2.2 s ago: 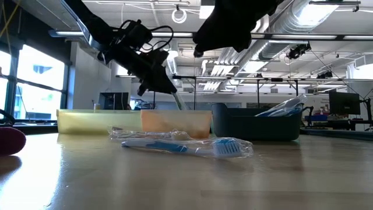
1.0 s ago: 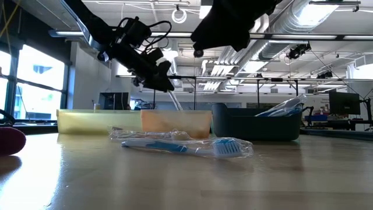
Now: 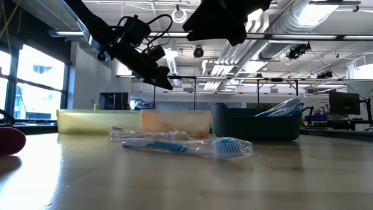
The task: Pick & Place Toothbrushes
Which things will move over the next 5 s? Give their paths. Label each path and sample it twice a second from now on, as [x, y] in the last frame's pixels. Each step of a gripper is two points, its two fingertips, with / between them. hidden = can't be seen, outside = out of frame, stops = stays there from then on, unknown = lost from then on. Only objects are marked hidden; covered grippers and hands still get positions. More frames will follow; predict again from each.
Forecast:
robot's left gripper: [166, 86]/[171, 88] [173, 87]/[177, 87] [174, 87]/[177, 84] [155, 81]/[157, 78] [145, 62]/[143, 56] [128, 31]/[118, 22] [118, 19]/[107, 9] [118, 21]/[107, 12] [117, 25]/[107, 16] [116, 30]/[105, 21] [116, 33]/[106, 25]
robot's right gripper: [185, 29]/[189, 37] [185, 30]/[189, 38] [185, 32]/[189, 40] [184, 36]/[189, 43] [186, 39]/[191, 46] [186, 39]/[190, 45] [184, 35]/[187, 40] [184, 34]/[187, 40] [179, 12]/[183, 21] [171, 36]/[175, 43] [184, 85]/[188, 93]

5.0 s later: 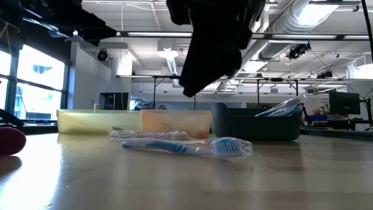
wrapped blue toothbrush: [187, 147] [187, 147] [188, 146] [185, 145] [179, 144] [174, 144] [169, 142] [167, 141] [164, 141] stops
robot's left gripper: [116, 33]/[106, 25] [116, 33]/[105, 25] [116, 34]/[105, 26] [115, 37]/[104, 29] [115, 37]/[104, 29] [115, 37]/[104, 29] [119, 26]/[108, 17] [120, 31]/[112, 24] stops
robot's right gripper: [184, 85]/[188, 93] [183, 117]/[188, 121] [178, 135]/[184, 136] [173, 152]/[182, 152] [173, 149]/[182, 149] [171, 146]/[180, 145] [167, 145]/[176, 145] [165, 142]/[174, 143] [168, 142]/[171, 143] [167, 141]/[168, 141] [166, 137]/[166, 137]

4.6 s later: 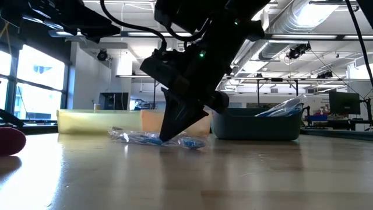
wrapped blue toothbrush: [164, 140] [164, 139] [160, 132] [177, 135] [193, 137] [206, 139] stops
robot's right gripper: [167, 141]/[168, 141] [166, 135]/[166, 135] [165, 125]/[165, 125] [169, 101]/[170, 101] [181, 68]/[181, 68] [188, 65]/[188, 66] [207, 77]/[207, 77] [210, 83]/[210, 83] [218, 107]/[218, 107] [219, 107]/[218, 107] [211, 117]/[210, 117]

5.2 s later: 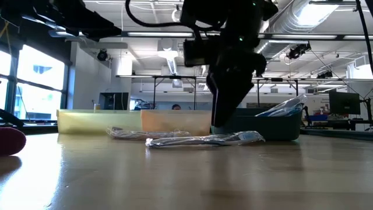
wrapped blue toothbrush: [206, 139] [206, 139] [206, 139] [208, 139] [210, 139] [208, 130] [200, 109] [193, 88] [209, 83] [230, 81] [250, 83]
robot's right gripper: [217, 126]/[215, 124] [222, 146]/[219, 143] [219, 147]/[217, 144] [218, 147]/[217, 145] [217, 146]/[217, 146] [218, 146]/[218, 146] [207, 126]/[207, 126] [200, 93]/[200, 93] [205, 51]/[205, 51] [236, 69]/[236, 69] [254, 78]/[254, 78]

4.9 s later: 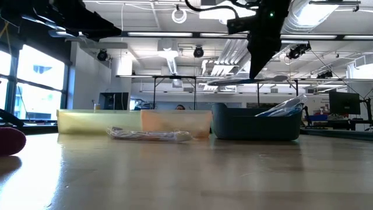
wrapped blue toothbrush: [248, 80] [259, 94] [263, 103] [265, 109] [273, 113] stops
robot's right gripper: [253, 77]/[253, 77] [260, 87]/[260, 87] [264, 104]/[264, 104] [260, 106]/[260, 106] [257, 108]/[258, 105] [253, 99]/[253, 97] [227, 77]/[227, 77] [180, 41]/[180, 41] [159, 18]/[159, 18] [160, 21]/[160, 21] [169, 22]/[170, 22]

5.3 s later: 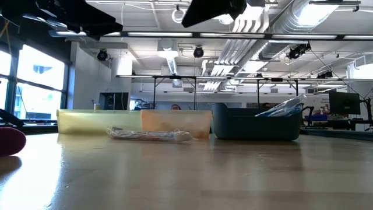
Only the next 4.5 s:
robot's left gripper: [123, 28]/[116, 21] [124, 34]/[117, 28] [128, 33]/[121, 26] [147, 31]/[141, 19] [146, 83]/[138, 79] [137, 121]/[131, 121] [139, 132]/[135, 133] [138, 141]/[134, 143] [137, 144]/[133, 145] [127, 146]/[125, 145]
robot's right gripper: [184, 25]/[185, 25] [192, 51]/[192, 52] [207, 42]/[207, 42] [225, 49]/[225, 49] [226, 54]/[226, 55] [227, 58]/[227, 58] [228, 63]/[228, 63] stops

